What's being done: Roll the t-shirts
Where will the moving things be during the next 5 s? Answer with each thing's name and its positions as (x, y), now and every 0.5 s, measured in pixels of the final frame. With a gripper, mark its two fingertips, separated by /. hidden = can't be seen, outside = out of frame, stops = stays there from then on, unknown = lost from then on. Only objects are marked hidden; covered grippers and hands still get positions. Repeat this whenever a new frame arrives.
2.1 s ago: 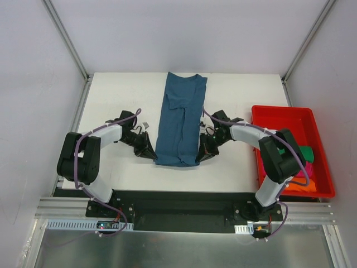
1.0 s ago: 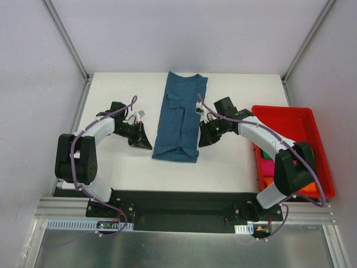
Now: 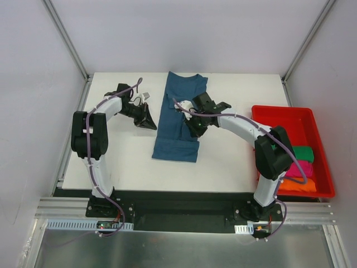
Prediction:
blue t-shirt: (180, 118) (180, 118) (180, 119) (181, 119) (182, 120) (181, 121) (180, 121) (182, 126) (184, 130) (183, 128) (181, 127)
robot's left gripper: (157, 128)/(157, 128) (157, 141)/(158, 151) (160, 151)/(159, 161) (160, 158)/(160, 159) (168, 161)/(169, 162) (168, 158)/(168, 158) (165, 156)/(165, 156) (164, 158)/(164, 158) (168, 151)/(168, 151) (162, 147)/(162, 147) (151, 138)/(153, 140)
robot's right gripper: (191, 136)/(191, 136) (218, 111)/(234, 105) (223, 119)/(239, 113) (209, 144)/(219, 128) (200, 165)/(204, 146) (193, 167)/(195, 149) (191, 162)/(192, 152) (194, 162)/(194, 161) (200, 166)/(200, 166) (195, 158)/(195, 158) (194, 156)/(194, 156)

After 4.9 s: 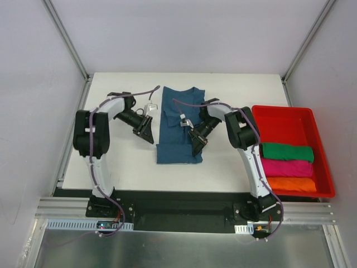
blue t-shirt: (181, 127) (182, 127) (182, 127) (181, 125) (182, 125) (181, 124) (181, 123) (182, 123) (189, 131) stops
robot's left gripper: (152, 142)/(154, 143) (163, 151)/(163, 161) (167, 154)/(165, 165) (168, 159)/(168, 161) (172, 159)/(172, 160) (174, 158)/(175, 158) (174, 155)/(174, 155) (170, 153)/(170, 153) (173, 150)/(173, 150) (173, 148)/(174, 148) (160, 144)/(165, 139)
robot's right gripper: (194, 156)/(194, 156) (195, 156)/(195, 156) (195, 156)/(195, 156) (198, 147)/(200, 147) (220, 135)/(228, 120) (206, 163)/(206, 147) (198, 158)/(196, 147) (195, 151)/(194, 150) (200, 161)/(199, 160) (201, 157)/(201, 157) (200, 152)/(200, 152)

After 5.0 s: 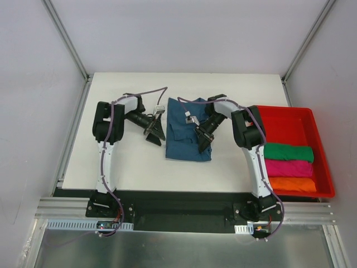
blue t-shirt: (189, 131) (189, 130) (189, 130) (189, 130) (190, 129) (189, 128) (188, 128) (186, 129) (187, 129) (191, 145) (191, 145)
robot's left gripper: (161, 145)/(166, 139) (149, 116)/(161, 128) (175, 145)/(171, 163) (179, 150)/(174, 164) (176, 150)/(172, 160) (176, 152)/(175, 154) (177, 151)/(176, 152) (176, 150)/(175, 151) (175, 148)/(175, 148) (176, 155)/(177, 155) (176, 155)/(176, 155)
robot's right gripper: (200, 153)/(200, 152) (200, 152)/(200, 152) (200, 152)/(200, 152) (200, 152)/(200, 152) (199, 152)/(200, 152) (224, 129)/(234, 120) (213, 165)/(216, 148) (203, 159)/(202, 141) (198, 149)/(198, 147) (204, 164)/(204, 162) (203, 160)/(202, 159)

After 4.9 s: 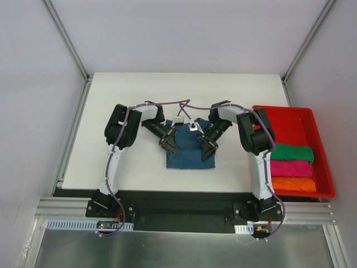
blue t-shirt: (191, 145) (189, 143) (189, 142) (189, 142) (188, 140) (182, 139) (179, 139) (176, 138) (182, 148) (186, 157) (181, 153)
robot's left gripper: (176, 156)/(176, 156) (156, 140)/(159, 141) (172, 154)/(169, 169) (175, 153)/(171, 167) (173, 157)/(172, 160) (169, 156)/(168, 157) (169, 155)/(169, 155) (168, 154)/(168, 155) (166, 160)/(166, 160) (166, 165)/(167, 165) (160, 158)/(161, 158)
robot's right gripper: (203, 161)/(203, 160) (201, 157)/(202, 157) (201, 158)/(201, 158) (201, 158)/(201, 158) (199, 151)/(202, 151) (214, 134)/(220, 117) (200, 158)/(199, 139) (195, 154)/(193, 146) (199, 154)/(197, 151) (201, 164)/(199, 162) (195, 159)/(194, 158)

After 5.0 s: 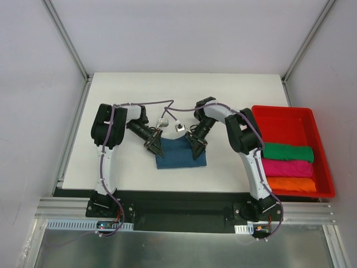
robot's left gripper: (160, 158)/(161, 158) (146, 147)/(149, 151) (164, 153)/(162, 169) (166, 154)/(164, 168) (167, 155)/(163, 168) (168, 156)/(167, 161) (168, 156)/(167, 160) (167, 159)/(167, 162) (166, 159)/(166, 161) (166, 158)/(166, 160) (164, 154)/(164, 154)
robot's right gripper: (195, 159)/(194, 158) (193, 159)/(194, 158) (193, 159)/(194, 159) (193, 159)/(194, 159) (192, 159)/(194, 158) (205, 141)/(209, 136) (210, 143)/(212, 123) (202, 163)/(196, 144) (196, 158)/(192, 151) (200, 159)/(199, 157) (197, 155)/(196, 154)

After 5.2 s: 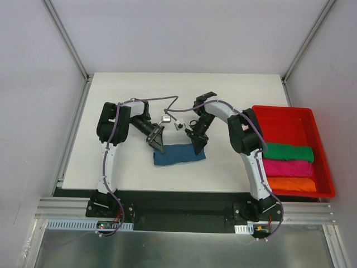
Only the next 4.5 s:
blue t-shirt: (179, 154) (179, 154) (179, 154) (179, 154) (180, 153) (181, 151) (182, 150) (182, 148) (182, 147) (182, 145)
robot's left gripper: (161, 154)/(162, 154) (137, 135)/(147, 143) (141, 116)/(152, 129) (166, 145)/(168, 155) (169, 145)/(172, 153) (169, 143)/(172, 152) (170, 142)/(174, 146) (172, 147)/(176, 147) (174, 150)/(177, 147) (175, 146)/(177, 143)
robot's right gripper: (196, 154)/(196, 152) (196, 153)/(196, 152) (196, 154)/(196, 153) (196, 154)/(196, 153) (198, 154)/(197, 148) (226, 122)/(238, 108) (198, 151)/(201, 133) (191, 163)/(186, 144) (188, 163)/(181, 146) (181, 151)/(178, 143)

